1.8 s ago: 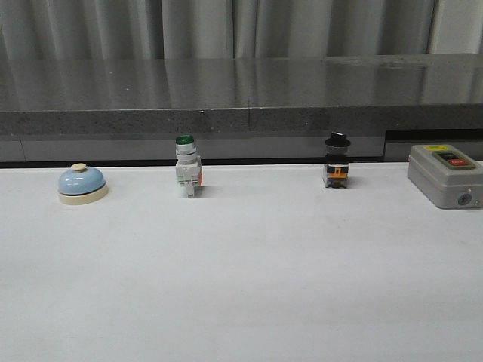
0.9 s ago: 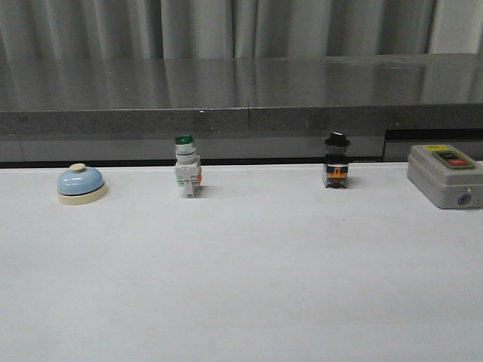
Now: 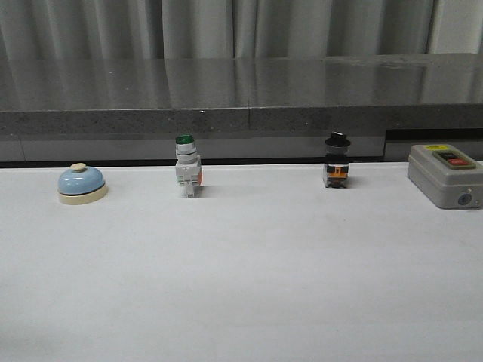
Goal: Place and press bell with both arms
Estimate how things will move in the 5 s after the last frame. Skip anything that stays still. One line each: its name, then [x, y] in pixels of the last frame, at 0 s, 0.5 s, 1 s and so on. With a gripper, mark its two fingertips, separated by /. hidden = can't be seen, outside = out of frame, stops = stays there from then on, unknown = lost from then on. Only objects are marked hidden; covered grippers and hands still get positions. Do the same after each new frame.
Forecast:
blue bell with cream base: [82, 186] [82, 186] [82, 186] [82, 186] [82, 186] [79, 186] [78, 148] [149, 170] [209, 194] [223, 219] [236, 244]
robot's left gripper: outside outside/[32, 91] [46, 137]/[84, 141] [70, 164]/[104, 169] [74, 179]/[108, 184] [76, 184]/[106, 189] [75, 152]/[106, 156] [95, 165]/[130, 169] [214, 212]/[250, 224] [233, 232]/[275, 249] [246, 179]/[266, 184]

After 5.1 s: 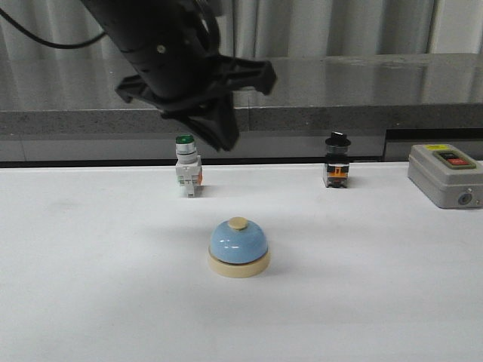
robot's left gripper: [234, 153]/[241, 154] [58, 107]/[58, 107] outside outside outside outside outside stops

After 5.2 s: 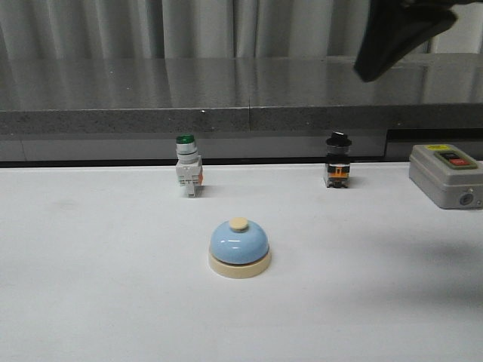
robot's right gripper: [436, 96]/[436, 96] [303, 179]/[303, 179] [285, 240]/[285, 240] [309, 194]/[309, 194] [450, 153]/[450, 153] outside outside outside stops

